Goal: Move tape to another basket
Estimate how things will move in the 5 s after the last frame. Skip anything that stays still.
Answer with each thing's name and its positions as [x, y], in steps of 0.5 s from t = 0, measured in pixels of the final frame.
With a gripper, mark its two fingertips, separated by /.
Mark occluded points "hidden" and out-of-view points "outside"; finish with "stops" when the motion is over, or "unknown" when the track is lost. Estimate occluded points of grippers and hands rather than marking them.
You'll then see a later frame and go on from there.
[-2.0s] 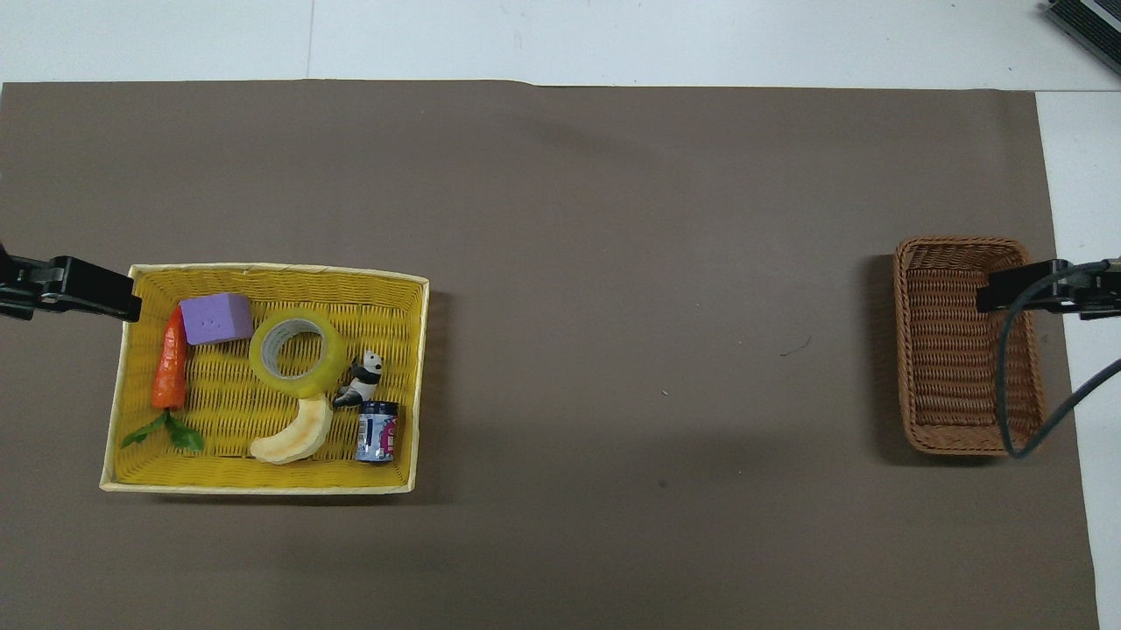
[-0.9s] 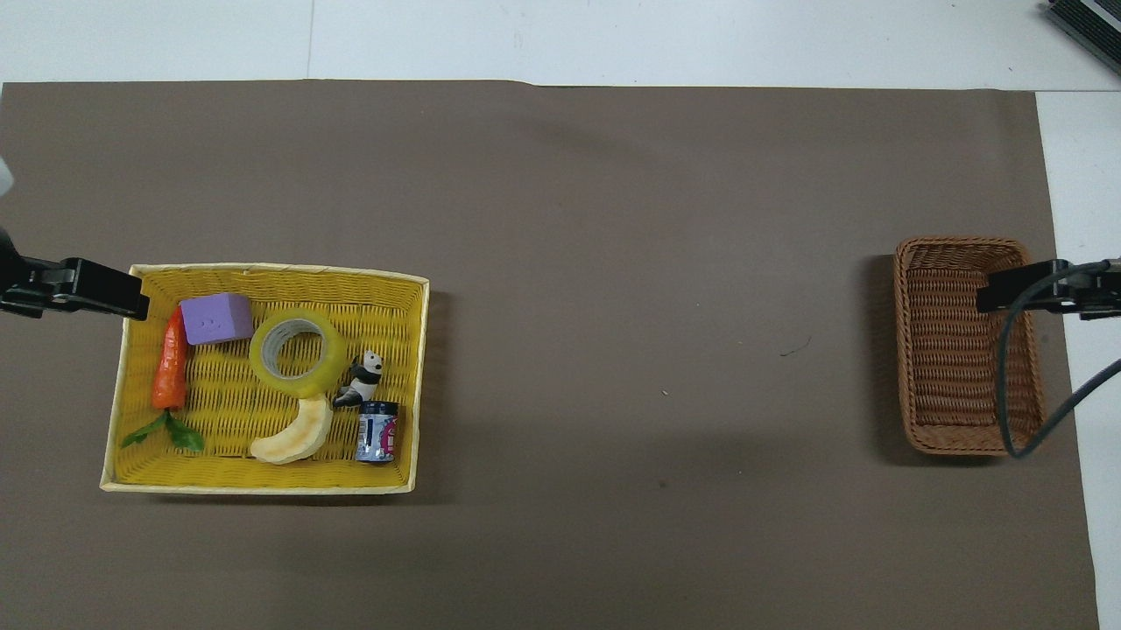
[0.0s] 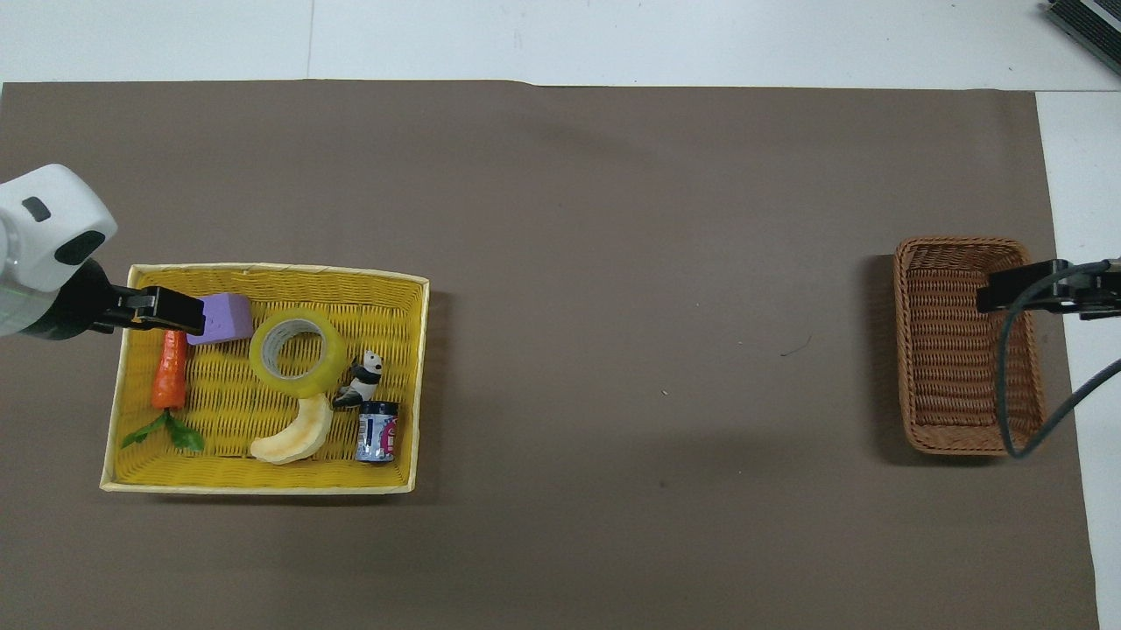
yellow tape roll: [298, 352] [298, 352] [298, 352] [300, 354] [302, 355] [289, 323] [307, 290] [395, 287] [540, 308] [631, 341] [671, 356]
robot's left gripper: [194, 323]/[108, 322] [228, 335]/[152, 336] [255, 345]/[187, 349] [274, 360]/[223, 364] [280, 362]/[265, 364] [265, 322]/[249, 323] [257, 282]/[240, 282] [363, 287]/[345, 283] [515, 298]/[499, 294] [604, 329]/[586, 324] [632, 337]/[613, 331]
robot's right gripper: [1081, 308]/[985, 300] [1081, 308]/[985, 300] [1081, 307]/[985, 300] [1081, 307]/[985, 300] [1081, 307]/[985, 300] [1081, 307]/[985, 300] [1081, 307]/[985, 300] [1081, 307]/[985, 300] [1081, 307]/[985, 300] [1055, 313]/[960, 309] [922, 333]/[839, 338]

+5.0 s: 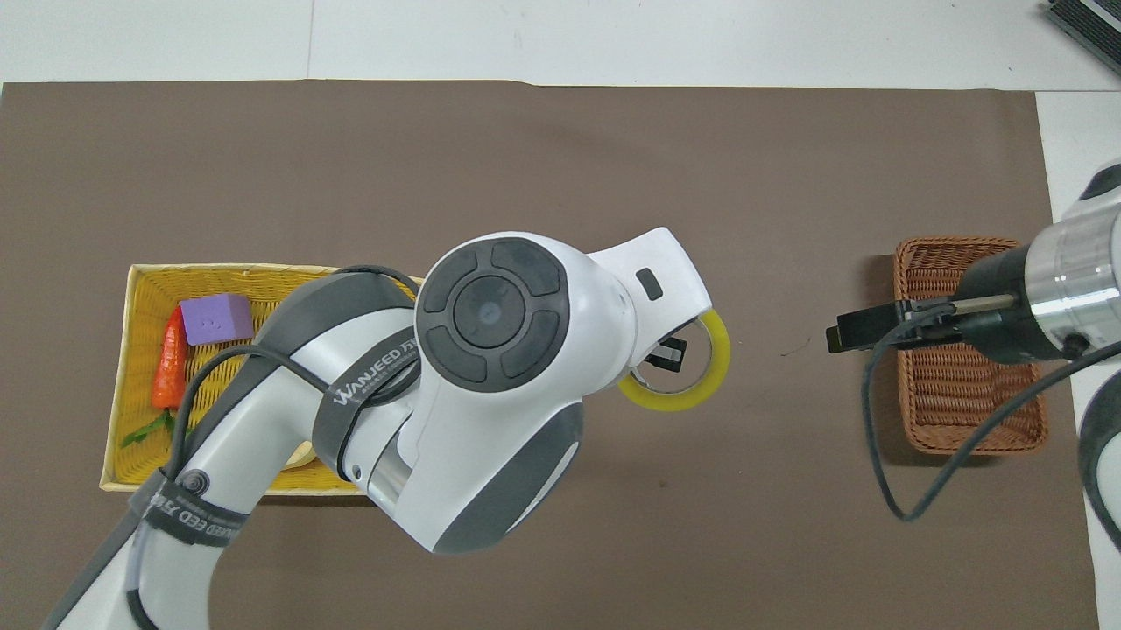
yellow tape roll: [673, 357] [696, 353] [716, 339] [741, 329] [764, 320] [847, 289] [918, 273] [952, 285] [966, 312] [964, 326] [959, 330]
robot's left gripper: [634, 338]/[615, 332] [654, 334]/[634, 328] [677, 323]/[657, 317] [705, 313]/[684, 308] [727, 312]/[706, 308] [691, 313]/[606, 302] [519, 268]/[438, 278] [364, 221]/[285, 232] [229, 231]/[144, 234] [182, 257]/[93, 259] [194, 259]/[104, 260]
robot's right gripper: [916, 334]/[833, 339] [846, 334]/[788, 345] [809, 328]/[762, 331] [802, 316]/[757, 315] [789, 320]/[766, 317] [850, 295]/[846, 294] [915, 271]/[912, 270] [975, 294]/[974, 293] [987, 314]/[985, 314] [964, 334]/[961, 333] [991, 330]/[958, 328]

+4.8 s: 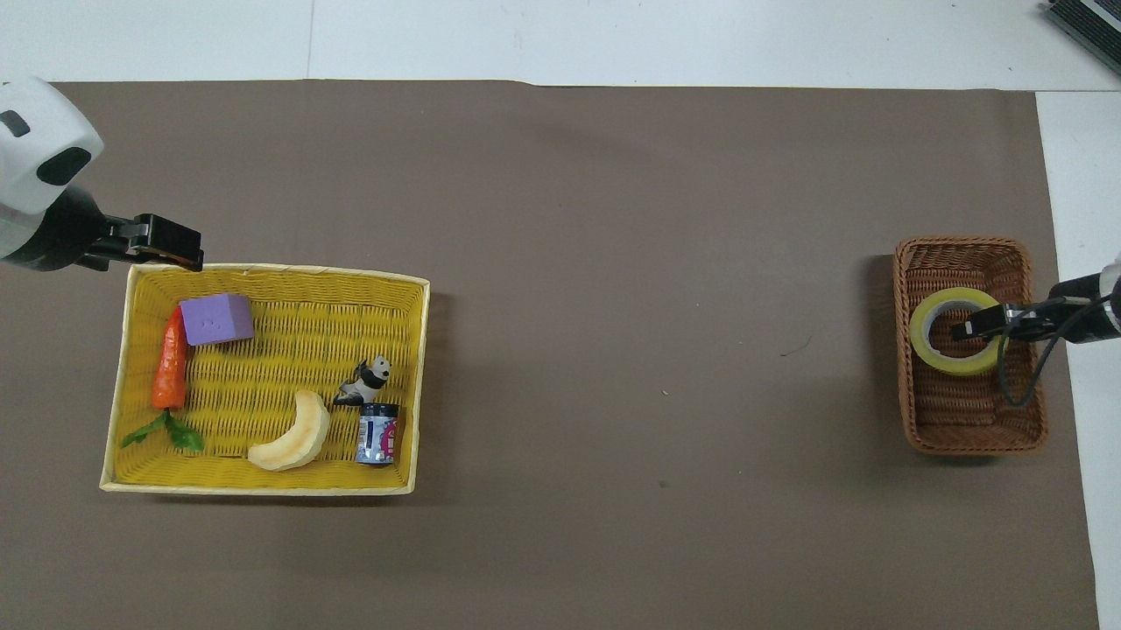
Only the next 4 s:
robot's left gripper: [193, 258]/[104, 259] [188, 267]/[99, 268] [155, 283]/[59, 284] [149, 296]/[52, 299] [138, 300]/[38, 301] [130, 299]/[29, 302] stops
robot's right gripper: [974, 335]/[954, 333] [1018, 311]/[973, 310] [1034, 257]/[977, 258] [1005, 261]/[928, 258] [939, 285]/[854, 272] [1071, 319]/[969, 296] [1064, 326]/[964, 303] [1071, 325]/[970, 314] [1088, 327]/[984, 324]

